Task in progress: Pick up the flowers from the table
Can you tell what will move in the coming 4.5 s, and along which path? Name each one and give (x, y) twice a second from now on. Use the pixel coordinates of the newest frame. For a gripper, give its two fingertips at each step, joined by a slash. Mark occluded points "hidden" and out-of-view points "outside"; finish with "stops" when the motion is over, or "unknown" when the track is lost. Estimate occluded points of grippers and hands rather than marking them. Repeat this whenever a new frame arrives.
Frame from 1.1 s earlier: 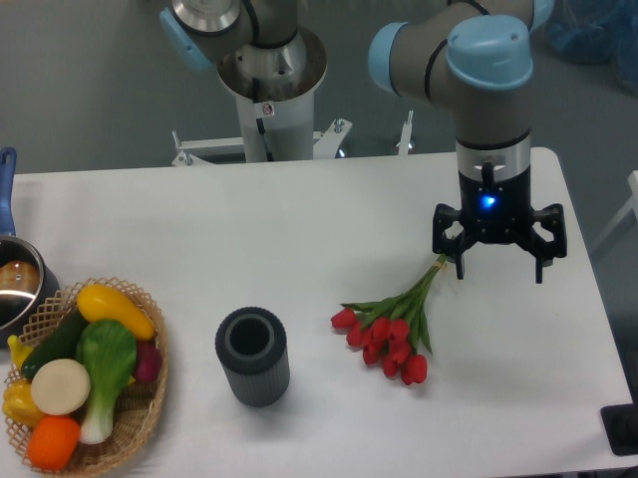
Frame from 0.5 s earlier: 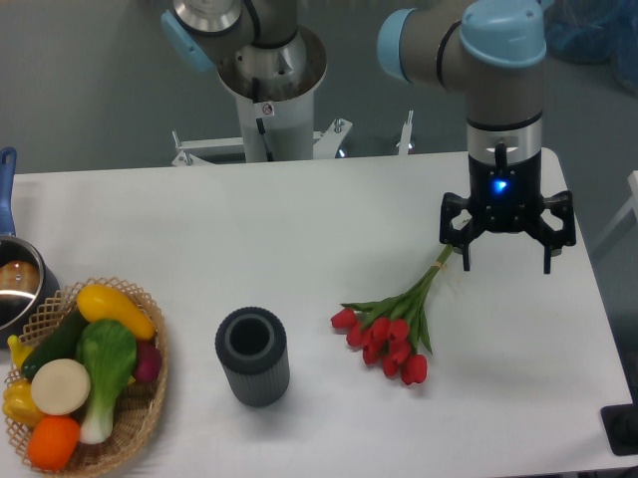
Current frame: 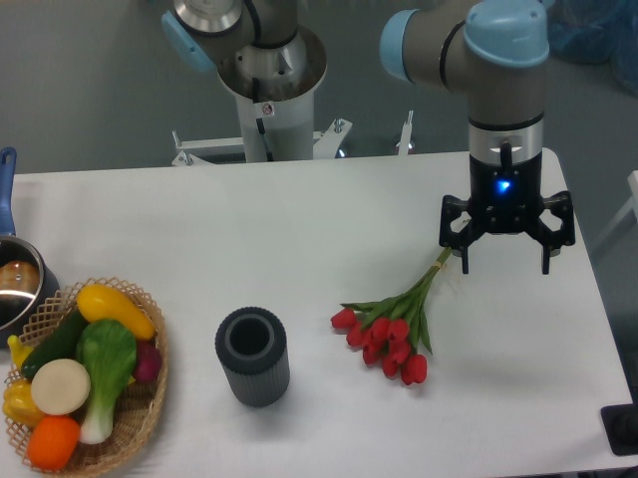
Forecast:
bunch of red tulips: (395, 325) (395, 325) (395, 325) (395, 325) (395, 325) (395, 325) (395, 325) (390, 322) (400, 330) (412, 331)
gripper: (540, 269)/(468, 270) (502, 273)/(441, 260) (494, 261)/(440, 244) (475, 272)/(425, 253) (444, 283)/(399, 259) (440, 288)/(396, 263) (437, 289)/(399, 268) (425, 285)/(411, 277) (430, 287)/(422, 283) (440, 286)/(436, 283)

